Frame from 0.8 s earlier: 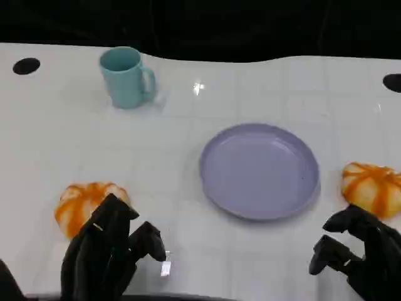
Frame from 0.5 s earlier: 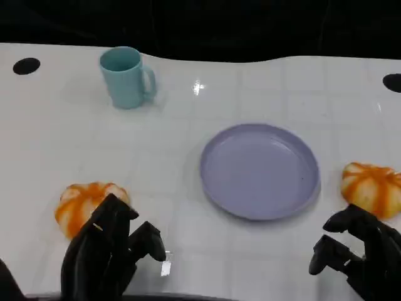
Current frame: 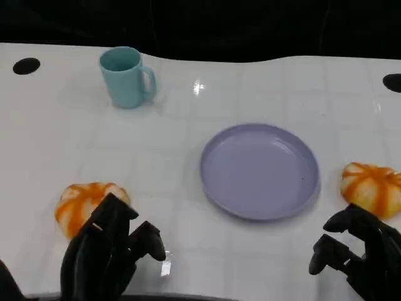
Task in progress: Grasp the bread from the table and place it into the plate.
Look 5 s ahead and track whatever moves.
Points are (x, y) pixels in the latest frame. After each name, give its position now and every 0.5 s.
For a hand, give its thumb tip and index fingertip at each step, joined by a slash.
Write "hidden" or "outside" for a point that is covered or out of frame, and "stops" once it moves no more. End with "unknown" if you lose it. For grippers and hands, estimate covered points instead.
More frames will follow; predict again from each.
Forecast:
orange striped bread roll: (92, 211) (92, 211) (92, 211) (92, 211) (92, 211) (94, 211) (98, 209) (99, 207) (113, 180) (154, 141) (200, 131)
left black robot hand: (163, 259)/(137, 216) (170, 228)/(155, 181) (143, 245)/(149, 168) (107, 256)/(125, 176) (102, 247)/(117, 182) (103, 238)/(116, 184) (105, 231)/(118, 183) (111, 222)/(117, 185) (134, 194)/(131, 166) (174, 158)/(170, 131) (216, 149)/(216, 122)

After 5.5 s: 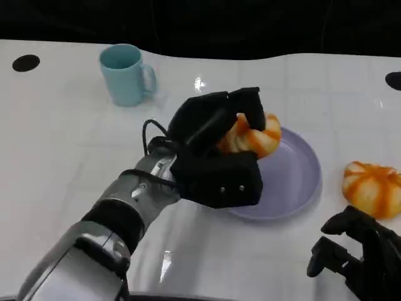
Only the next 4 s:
orange striped bread roll: (245, 137) (255, 152) (247, 171) (240, 179) stops
left black robot hand: (254, 156)/(261, 129) (264, 164)/(277, 138) (257, 169)/(278, 131) (245, 161)/(267, 110) (224, 144)/(244, 92) (200, 175)/(190, 131) (172, 241)/(144, 201) (178, 267)/(152, 225) (176, 264)/(150, 223)

